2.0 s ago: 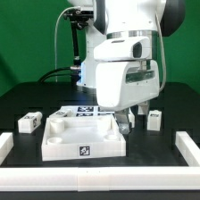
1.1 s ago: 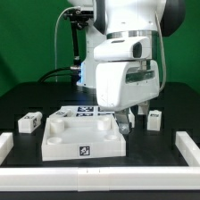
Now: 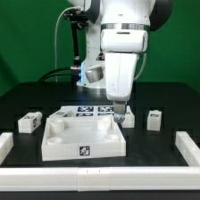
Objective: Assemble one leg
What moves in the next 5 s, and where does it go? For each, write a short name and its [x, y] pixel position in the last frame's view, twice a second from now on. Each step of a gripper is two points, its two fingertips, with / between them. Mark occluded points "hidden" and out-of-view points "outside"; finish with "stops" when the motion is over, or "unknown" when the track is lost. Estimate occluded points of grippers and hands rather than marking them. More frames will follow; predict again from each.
white square tabletop: [83, 137] [83, 137] [83, 137] [83, 137] [83, 137] [83, 138] [83, 139] [83, 139] [88, 141] [111, 145] [133, 150]
gripper: [119, 121]/[121, 114] [96, 119]/[94, 110] [88, 119]/[86, 111] [80, 120]/[79, 111] [84, 129]/[82, 118] [82, 130]/[81, 121] [81, 126]/[81, 125] [81, 126]/[81, 125] [91, 129]/[91, 127] [119, 131]/[119, 130] [132, 137]/[132, 136]

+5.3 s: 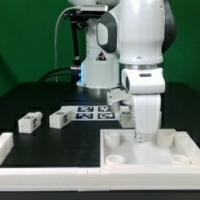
gripper: [140, 139]/[139, 138] [140, 142]/[138, 136] [142, 145]/[137, 133] [139, 136]/[137, 125] [134, 112]/[137, 105] [126, 115]/[143, 109] [130, 113]/[158, 110] [138, 112]/[166, 111] [140, 109]/[168, 109] [137, 109]/[164, 110] [142, 111]/[169, 111]

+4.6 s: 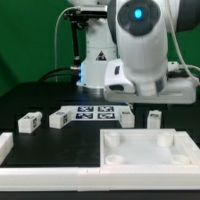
white table leg with markers: [154, 120] [154, 120] [154, 120] [154, 120] [154, 119] [155, 103] [157, 95] [157, 104] [165, 108] [173, 109] [174, 113]
gripper: [138, 108]/[165, 108] [143, 112]/[171, 113] [143, 116]/[169, 116] [149, 117]/[161, 117] [149, 116]/[160, 117] [150, 91]/[162, 91] [151, 92]/[164, 91] [148, 101]/[162, 99] [155, 103]/[169, 102] [167, 102]/[181, 100] [166, 111]/[181, 110]

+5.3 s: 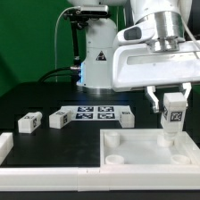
white square tabletop: [146, 152] [146, 152] [145, 151] [142, 151] stops
white table leg with markers: [173, 116] [185, 128] [185, 135] [179, 136] [177, 137] [177, 137] [177, 137] [177, 137] [177, 137] [176, 137] [175, 137]
gripper: [163, 112]/[179, 110] [179, 122]/[195, 120] [171, 130]/[188, 128] [165, 133]/[182, 132] [161, 135]/[188, 132] [156, 135]/[192, 132] [154, 128]/[191, 124] [154, 134]/[191, 129] [156, 134]/[193, 127] [160, 138]/[190, 132] [166, 137]/[183, 134]

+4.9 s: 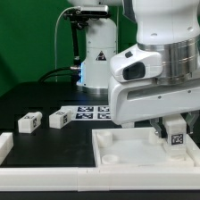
white square tabletop: [141, 151] [141, 151] [144, 150] [146, 149] stops
white table leg with markers: [175, 137] [174, 137] [176, 137] [178, 137] [178, 137] [178, 137] [178, 137] [178, 137] [179, 137] stops
gripper: [166, 137]/[183, 134] [166, 135]/[184, 135] [172, 132]/[186, 138] [178, 131]/[185, 140] [169, 128]/[198, 142] [160, 132]/outside [160, 135]/[197, 129] [169, 133]/[187, 131] [172, 130]/[188, 133] [174, 129]/[185, 135] [162, 129]/[194, 140]

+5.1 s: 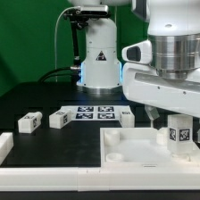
gripper: [161, 130]/[196, 139] [158, 128]/[197, 128] [157, 131]/[191, 125] [166, 130]/[182, 128] [170, 130]/[188, 131] [178, 129]/[192, 134] [178, 126]/outside [168, 127]/outside [164, 132]/outside [163, 134]/[193, 127] [170, 132]/[186, 129]

